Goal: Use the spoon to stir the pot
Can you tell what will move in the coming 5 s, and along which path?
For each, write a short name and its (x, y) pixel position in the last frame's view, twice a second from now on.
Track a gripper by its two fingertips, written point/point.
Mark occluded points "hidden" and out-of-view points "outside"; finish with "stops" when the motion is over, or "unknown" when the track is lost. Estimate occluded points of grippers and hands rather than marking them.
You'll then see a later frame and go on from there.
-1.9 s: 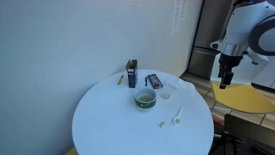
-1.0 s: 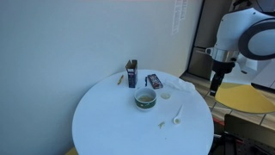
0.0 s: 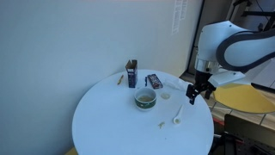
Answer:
white plastic spoon: (178, 115) (178, 115) (178, 115) (178, 115) (178, 115) (178, 115) (178, 115) (177, 113) (179, 105) (180, 96) (179, 88)
gripper: (205, 98)/(192, 103) (201, 103)/(184, 103) (194, 104)/(177, 100) (190, 108)/(173, 105) (189, 114)/(172, 110) (187, 116)/(172, 112) (180, 115)/(175, 113) (178, 114)/(176, 114) (179, 111)/(177, 110) (183, 101)/(180, 100) (180, 88)/(177, 87)

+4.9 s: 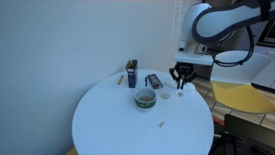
white plastic spoon: (180, 88) (171, 83) (162, 81) (154, 85) (153, 85) (151, 85) (147, 86) (143, 87) (142, 88) (142, 92) (142, 94)
gripper: (181, 89)/(178, 88) (172, 84)/(169, 83) (162, 83)/(160, 82) (155, 85)/(153, 85) (155, 85)/(152, 85) (152, 85)/(149, 85) (147, 84)/(145, 84) (143, 84)/(140, 84) (141, 84)/(139, 84) (145, 86)/(138, 87) (150, 80)/(136, 84)

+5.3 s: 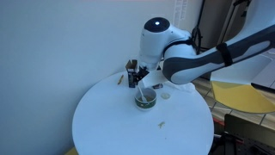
white plastic spoon: (142, 94) (142, 94) (142, 94) (142, 94) (142, 94) (143, 94) (145, 94) (148, 93) (149, 90) (147, 90) (147, 92)
gripper: (151, 79)/(137, 84) (146, 81)/(133, 86) (141, 82)/(132, 86) (138, 84)/(136, 84) (136, 82)/(136, 82) (136, 80)/(136, 80) (139, 82)/(138, 82) (142, 83)/(142, 84) (144, 77)/(143, 78) (141, 79)/(140, 79) (139, 83)/(138, 83)

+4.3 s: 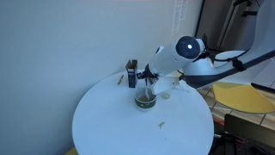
white plastic spoon: (148, 90) (147, 91) (146, 93) (145, 94) (143, 94) (141, 93) (139, 95) (141, 94) (142, 93) stops
gripper: (142, 78)/(141, 78) (139, 82)/(139, 82) (139, 84)/(139, 84) (140, 80)/(139, 80) (138, 78)/(138, 78) (135, 81)/(135, 81) (133, 86)/(133, 86) (136, 86)/(136, 86) (138, 82)/(137, 82) (142, 80)/(136, 82) (154, 81)/(141, 86)

